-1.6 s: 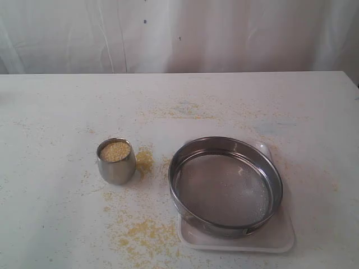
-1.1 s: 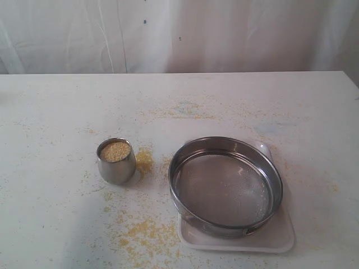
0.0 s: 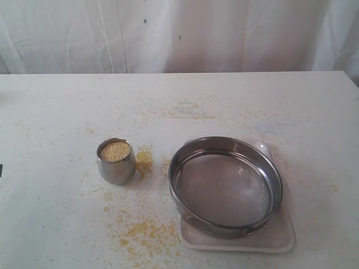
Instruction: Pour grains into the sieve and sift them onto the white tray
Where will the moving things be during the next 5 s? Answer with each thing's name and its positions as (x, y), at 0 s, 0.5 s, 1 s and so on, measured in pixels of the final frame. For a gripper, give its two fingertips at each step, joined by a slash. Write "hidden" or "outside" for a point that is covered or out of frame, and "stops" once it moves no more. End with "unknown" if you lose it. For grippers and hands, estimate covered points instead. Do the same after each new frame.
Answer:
small steel cup: (116, 161) (116, 161) (116, 161) (116, 161) (116, 161) (116, 161) (116, 160) (114, 153) (117, 147) (119, 145) (118, 137)
yellow grains: (116, 152) (116, 152) (116, 152) (116, 152) (116, 152) (116, 152) (115, 151) (111, 145) (116, 139) (119, 137) (117, 129)
robot's left gripper: outside (49, 136)/(50, 137) (65, 156)/(76, 171) (58, 150)/(86, 179) (62, 142)/(88, 176) (86, 156)/(110, 193) (105, 133)/(129, 165) (112, 140)/(135, 167) (120, 137)/(142, 163) (124, 140)/(141, 163) (124, 137)/(140, 160)

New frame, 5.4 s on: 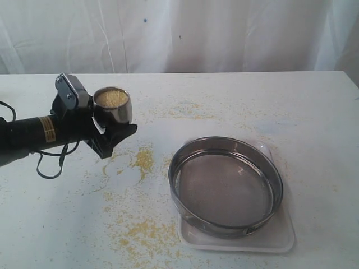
small steel cup: (113, 109) (119, 40) (181, 71) (193, 103) (193, 130) (188, 138) (190, 138) (200, 133) (196, 136) (192, 139) (189, 141)
yellow grains: (112, 100) (114, 26) (180, 55) (193, 90) (195, 119) (192, 132) (196, 133) (210, 131) (209, 139) (208, 147) (207, 156)
robot's left gripper: (120, 104)/(139, 126) (140, 40)/(163, 64) (187, 75)/(221, 95) (197, 110)/(228, 132) (195, 126)/(222, 153) (184, 129)/(204, 166) (186, 124)/(203, 163) (193, 115)/(205, 157) (185, 121)/(192, 163) (186, 121)/(191, 163) (189, 120)/(187, 163)

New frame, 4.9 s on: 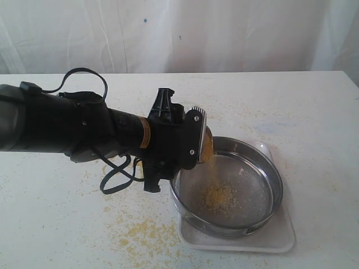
small steel cup: (189, 141) (191, 142) (192, 142) (194, 143) (197, 143) (201, 144) (200, 146) (203, 145) (206, 149) (206, 156) (195, 164)
round steel sieve: (225, 186) (225, 186) (225, 186) (225, 186) (225, 186) (225, 186) (225, 186) (225, 186) (225, 186) (225, 186) (215, 188)
white rectangular tray: (234, 197) (234, 197) (234, 197) (234, 197) (234, 197) (234, 197) (234, 197) (234, 197) (234, 197) (234, 197) (224, 198)
yellow grains: (206, 154) (208, 166) (210, 179) (212, 190) (213, 194) (214, 197) (215, 201) (214, 203) (214, 203) (214, 203) (203, 204)
robot's left gripper: (189, 120)/(188, 163) (191, 120)/(186, 163) (201, 116)/(189, 158) (203, 117)/(188, 157) (206, 114)/(188, 153) (217, 112)/(192, 147) (218, 124)/(185, 151) (223, 127)/(186, 146) (235, 132)/(201, 154) (237, 126)/(204, 149) (220, 153)/(182, 160)

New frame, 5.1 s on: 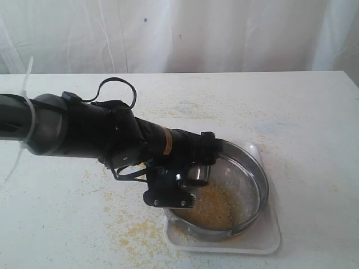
small steel cup: (192, 166) (226, 134) (157, 53) (70, 105) (82, 135) (85, 141) stops
robot's left gripper: (223, 149)/(185, 157) (249, 105)/(218, 130) (128, 36)/(165, 70) (61, 102)/(94, 121) (77, 131)/(106, 147) (79, 138)/(108, 153) (81, 135)/(110, 149) (77, 129)/(112, 145) (28, 57)/(79, 77) outside outside

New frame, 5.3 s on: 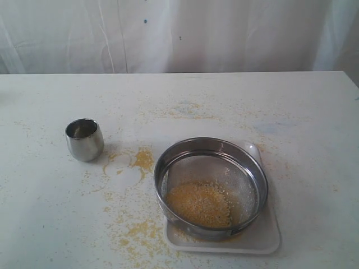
robot's right gripper: outside outside outside outside outside outside outside outside outside (271, 145)/(281, 144) (255, 185)/(270, 186)

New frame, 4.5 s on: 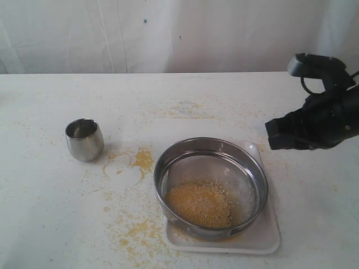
round steel sieve: (211, 188) (211, 188) (214, 188) (218, 182) (222, 169) (228, 168) (224, 161) (223, 177) (218, 173) (218, 177) (227, 177)
yellow grains: (200, 204) (200, 204) (204, 205) (211, 204) (216, 199) (219, 200) (216, 196) (216, 203) (212, 201) (211, 203) (215, 203)
robot's right gripper: (271, 145)/(281, 144) (255, 185)/(270, 186) (253, 187)/(261, 188) (260, 170)/(262, 170) (258, 152)/(261, 151) (266, 149)/(268, 149) (266, 147)/(268, 147) (265, 159)/(267, 159) (262, 163)/(265, 163) (258, 162)/(261, 162) (273, 162)/(275, 162)

